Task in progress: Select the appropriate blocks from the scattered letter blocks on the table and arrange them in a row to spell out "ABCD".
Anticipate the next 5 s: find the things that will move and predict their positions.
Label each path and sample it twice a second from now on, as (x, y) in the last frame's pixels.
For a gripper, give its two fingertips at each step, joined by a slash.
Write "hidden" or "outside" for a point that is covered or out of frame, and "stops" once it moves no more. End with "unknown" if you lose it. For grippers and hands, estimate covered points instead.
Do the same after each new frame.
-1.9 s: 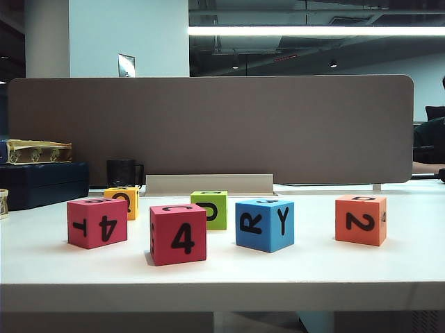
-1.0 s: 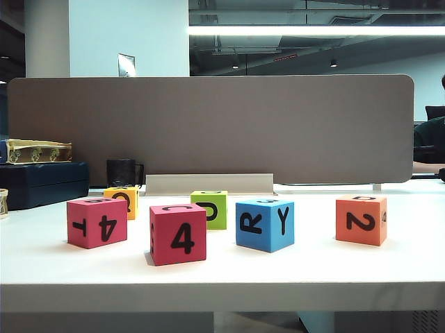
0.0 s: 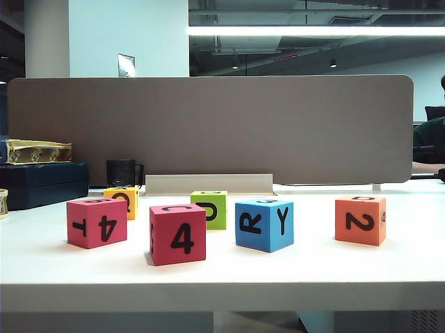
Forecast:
robot's left gripper: outside outside/(1, 21) (26, 49)/(27, 49) (102, 74)/(103, 73) (154, 94)/(155, 93) (184, 115)/(185, 114) (194, 151)/(200, 149) (223, 165)/(246, 157) (235, 189)/(279, 188) (238, 221)/(284, 224) (252, 215)/(282, 216)
robot's right gripper: outside outside outside (374, 4)/(376, 4) (372, 13)/(373, 14) (372, 15)/(374, 16) (377, 25)/(378, 25) (377, 25)/(378, 25) (377, 25)/(378, 25) (379, 28)/(380, 29) (379, 29)/(380, 29)

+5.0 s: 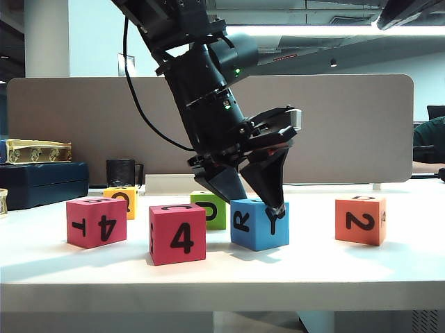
blue letter block: (259, 224) (235, 181) (215, 162) (212, 187) (211, 198) stops
robot's left gripper: (251, 215)/(282, 216) (260, 155)/(286, 156) (204, 159)/(236, 158) (182, 111)/(214, 107) (141, 129)/(146, 128) (158, 76)/(163, 74) (170, 42)/(173, 41) (172, 97)/(174, 97) (146, 102)/(148, 102) (116, 134)/(119, 133) (101, 154)/(104, 153)
robot's right gripper: (379, 29)/(380, 29) (379, 29)/(381, 29) (379, 29)/(381, 29) (379, 30)/(381, 30) (381, 35)/(382, 35) (380, 35)/(382, 36) (380, 34)/(381, 34) (380, 34)/(381, 34) (373, 31)/(374, 31) (329, 19)/(331, 20) (326, 24)/(328, 25)

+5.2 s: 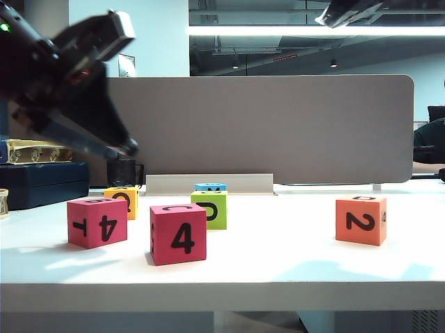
pink block marked C, 4 and 5: (178, 234) (178, 234) (178, 234) (178, 234) (178, 234) (178, 234) (179, 234) (184, 229) (186, 216) (185, 210) (180, 204)
robot's left gripper: (118, 156)/(129, 152) (119, 211)/(153, 211) (130, 209)/(162, 210) (142, 196)/(172, 196) (148, 218)/(173, 224) (158, 229)/(182, 237) (173, 243)/(199, 258) (179, 238)/(198, 245) (171, 224)/(197, 220) (176, 222)/(205, 216) (171, 214)/(200, 204)
robot's right gripper: (326, 25)/(328, 26) (326, 25)/(328, 27) (325, 29)/(327, 30) (325, 29)/(327, 30) (325, 29)/(327, 30) (325, 29)/(327, 30) (325, 29)/(327, 30) (325, 29)/(327, 30) (325, 29)/(327, 30) (325, 29)/(327, 30) (330, 33)/(331, 35)

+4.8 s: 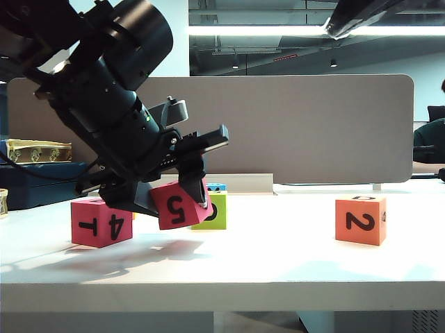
pink block marked C, 4 and 5: (181, 204) (177, 204) (181, 223) stops
pink block marked B, T and 4: (102, 222) (102, 222) (102, 222) (102, 222) (102, 222) (101, 221) (102, 222) (102, 222) (104, 222) (120, 219) (133, 217)
robot's left gripper: (172, 214)/(201, 206) (164, 216)/(205, 201) (160, 216)/(211, 199) (173, 168)/(227, 154) (95, 159)/(146, 157) (94, 197)/(141, 200) (94, 194)/(140, 198) (86, 191)/(132, 198) (91, 211)/(125, 217) (110, 209)/(141, 207) (122, 211)/(154, 206)

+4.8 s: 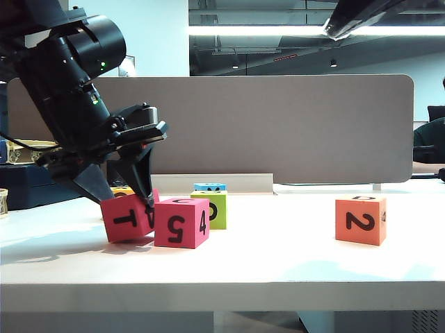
robot's left gripper: (117, 208)/(148, 204) (119, 212)/(158, 205) (117, 210)/(160, 203) (135, 153)/(175, 143) (141, 104)/(177, 95) (145, 95)/(180, 84) (150, 86)/(185, 73) (150, 86)/(185, 73) (151, 81)/(186, 66) (156, 75)/(189, 58) (154, 74)/(188, 56)
robot's right gripper: (329, 35)/(331, 36) (330, 35)/(331, 36) (330, 35)/(331, 36) (351, 60)/(353, 61) (347, 126)/(349, 126) (370, 148)/(404, 143) (334, 181)/(391, 182) (333, 191)/(398, 196) (319, 204)/(386, 216) (316, 205)/(381, 216) (336, 217)/(378, 221)

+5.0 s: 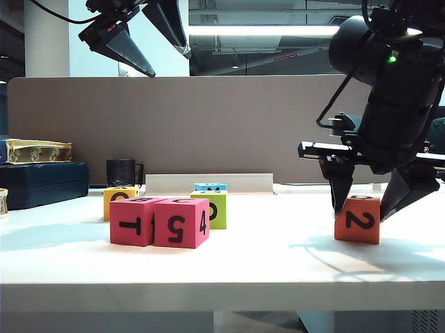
orange letter block: (357, 219) (324, 205) (292, 199) (268, 214) (249, 221) (237, 222) (229, 223) (226, 223) stops
robot's left gripper: (154, 74)/(188, 56) (154, 75)/(188, 57) (154, 75)/(187, 57) (154, 75)/(187, 57) (153, 75)/(187, 57) (153, 75)/(187, 58) (150, 76)/(184, 61) (149, 76)/(183, 61) (143, 77)/(176, 66) (104, 68)/(135, 66) (118, 133)/(145, 131)
robot's right gripper: (337, 217)/(377, 221) (308, 196)/(345, 204) (271, 195)/(308, 203) (246, 207)/(285, 214) (221, 208)/(259, 216) (216, 218)/(265, 228) (198, 194)/(245, 208) (200, 194)/(247, 206) (201, 159)/(245, 170) (208, 117)/(233, 124) (195, 56)/(197, 57)

